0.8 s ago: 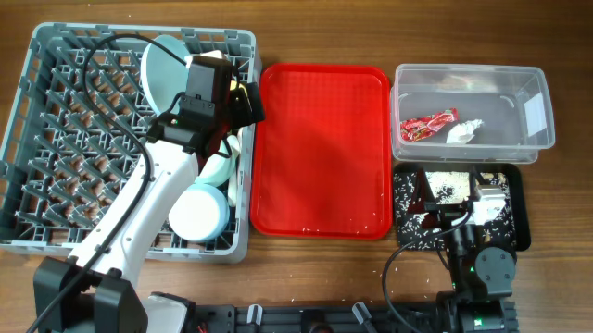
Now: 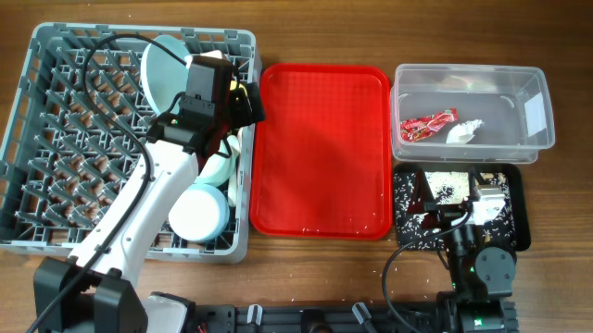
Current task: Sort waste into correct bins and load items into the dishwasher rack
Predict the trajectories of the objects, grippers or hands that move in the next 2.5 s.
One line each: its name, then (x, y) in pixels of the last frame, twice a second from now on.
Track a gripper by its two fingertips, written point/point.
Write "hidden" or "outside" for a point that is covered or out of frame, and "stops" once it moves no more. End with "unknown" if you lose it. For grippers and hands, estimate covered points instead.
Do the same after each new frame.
robot's left gripper: (209, 106)/(255, 96) (165, 120)/(219, 110) (129, 163)/(170, 161) (158, 167)/(195, 166) (166, 176)/(210, 176) (162, 172)/(213, 180)

